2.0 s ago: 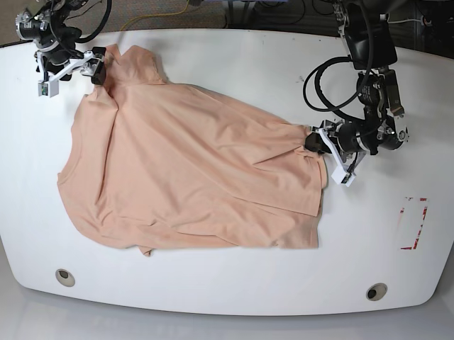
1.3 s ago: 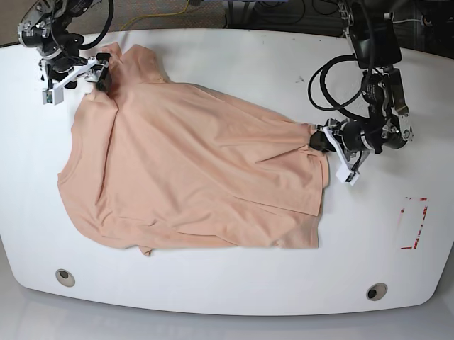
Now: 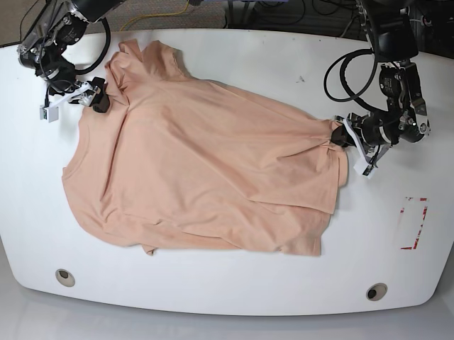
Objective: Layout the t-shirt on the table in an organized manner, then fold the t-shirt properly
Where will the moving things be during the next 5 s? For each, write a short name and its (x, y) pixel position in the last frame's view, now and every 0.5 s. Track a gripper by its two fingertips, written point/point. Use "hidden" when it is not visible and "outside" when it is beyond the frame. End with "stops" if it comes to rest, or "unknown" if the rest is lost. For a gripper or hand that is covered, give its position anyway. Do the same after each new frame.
peach t-shirt: (191, 166) (192, 166) (192, 166) (192, 163) (192, 160) (204, 169) (208, 181) (208, 180) (204, 180) stops
robot's left gripper: (320, 136)/(318, 134) (320, 136)/(318, 135) (322, 137)/(319, 136) (335, 138)/(332, 136) (354, 164)/(352, 162) (358, 220)/(355, 218) (357, 267)/(354, 265) (339, 196)/(320, 187) (324, 155)/(307, 149) (330, 149)/(312, 144) (305, 146)/(287, 139)
robot's right gripper: (97, 106)/(76, 96) (116, 108)/(95, 100) (107, 98)/(106, 97) (85, 96)/(83, 96) (84, 97)/(83, 97) (81, 145)/(79, 145) (69, 192)/(67, 192) (87, 168)/(85, 168) (92, 160)/(91, 161) (93, 154)/(91, 155) (93, 153)/(91, 154)

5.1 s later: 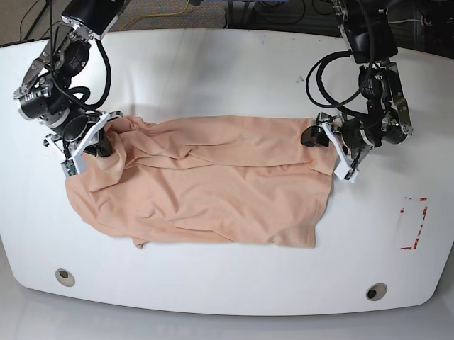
peach t-shirt: (201, 178) (201, 178) (201, 178) (203, 177) (205, 177) (206, 176) (210, 176) (214, 195) (221, 244) (231, 301) (245, 331)
robot's left gripper: (303, 145)/(285, 137) (293, 136)/(292, 136) (295, 138)/(294, 137) (297, 140)/(296, 139) (310, 140)/(309, 140) (310, 140)/(308, 140) (323, 154)/(321, 154) (332, 216)/(331, 215) (337, 323)/(336, 322) outside outside
robot's right gripper: (93, 153)/(92, 154) (94, 153)/(92, 154) (94, 153)/(92, 154) (94, 153)/(92, 154) (93, 153)/(92, 154) (94, 153)/(92, 154) (102, 147)/(100, 147) (81, 191)/(79, 191) (53, 264)/(52, 264) outside outside

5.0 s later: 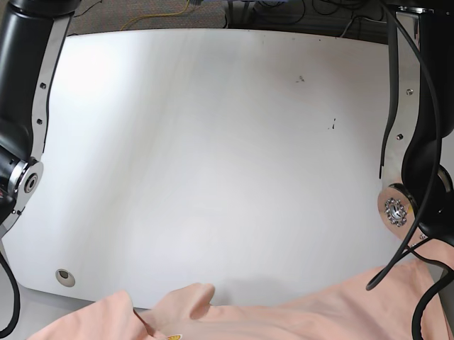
peach t-shirt: (245, 331) (238, 331) (223, 323) (225, 300) (229, 239) (220, 174) (228, 143) (230, 135) (225, 169) (235, 245) (223, 302)
robot's left gripper: outside outside outside outside (347, 268)/(345, 267) (349, 165)/(348, 165) (359, 118)/(357, 117) (361, 99)/(360, 98) (366, 213)/(364, 213) (365, 334)/(364, 334) outside
robot's right gripper: outside outside outside outside (46, 212)/(45, 213) (70, 137)/(69, 137) (90, 99)/(89, 100) (93, 87)/(91, 87) (76, 157)/(75, 157) (29, 245)/(28, 245) outside

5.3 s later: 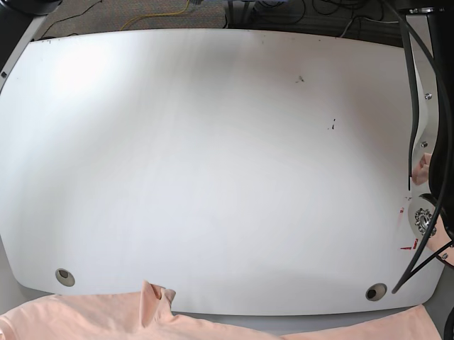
peach t-shirt: (216, 336) (209, 286) (212, 225) (221, 179) (230, 157) (231, 155) (229, 157) (228, 159) (226, 162) stops
robot's left gripper: outside outside (354, 264)/(353, 263) (362, 172)/(361, 172) (369, 135)/(368, 134) (367, 130)/(366, 129) (367, 125)/(366, 125) (366, 149)/(365, 149) (357, 160)/(356, 159) (347, 160)/(346, 159) (355, 163)/(338, 160)
robot's right gripper: outside outside (55, 179)/(54, 180) (83, 134)/(82, 135) (93, 105)/(92, 106) (97, 99)/(96, 99) (107, 78)/(106, 78) (104, 99)/(103, 100) (102, 112)/(101, 112) (103, 117)/(97, 119) (110, 114)/(76, 121)

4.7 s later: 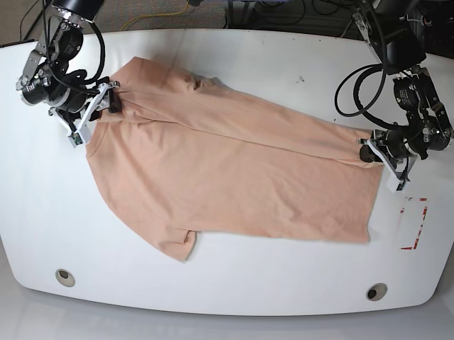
peach t-shirt: (224, 162) (224, 161) (224, 161) (224, 161) (224, 161) (224, 161) (224, 161) (225, 164) (226, 167) (228, 171) (228, 171)
robot's left gripper: (347, 160)/(346, 160) (360, 170)/(335, 165) (358, 186)/(332, 180) (373, 184)/(349, 181) (385, 186)/(360, 182) (389, 186)/(364, 182) (389, 183)/(364, 179) stops
robot's right gripper: (108, 112)/(84, 118) (98, 114)/(65, 118) (101, 84)/(72, 84) (136, 72)/(109, 72) (152, 73)/(126, 73) (147, 74)/(138, 74) (137, 76)/(137, 76) (138, 104)/(137, 104) (129, 136)/(128, 136) (120, 147)/(109, 146) (114, 136)/(91, 139)

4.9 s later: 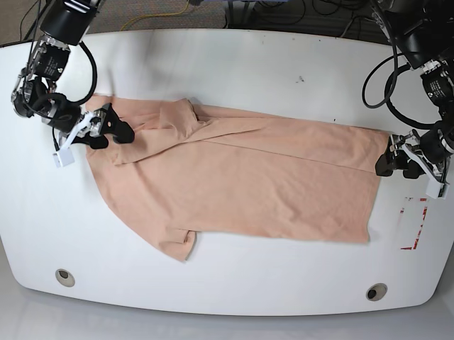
peach t-shirt: (228, 171) (228, 171) (228, 171) (228, 172) (224, 173) (223, 173) (223, 173) (224, 172) (223, 152) (222, 130) (223, 118)
robot's left gripper: (386, 180)/(362, 176) (391, 179)/(365, 176) (384, 180)/(359, 177) (384, 176)/(358, 173) (374, 171)/(347, 164) (370, 149)/(345, 145) (356, 147)/(335, 143) (342, 140)/(341, 139) (342, 107)/(341, 106) (351, 88)/(349, 87) (355, 77)/(354, 76)
robot's right gripper: (118, 145)/(95, 148) (106, 118)/(77, 125) (104, 110)/(69, 118) (111, 119)/(78, 122) (99, 119)/(89, 120) (102, 119)/(89, 120) (102, 119)/(89, 120) (96, 120)/(94, 120) (87, 103)/(85, 104) (82, 83)/(80, 84) (81, 67)/(79, 68)

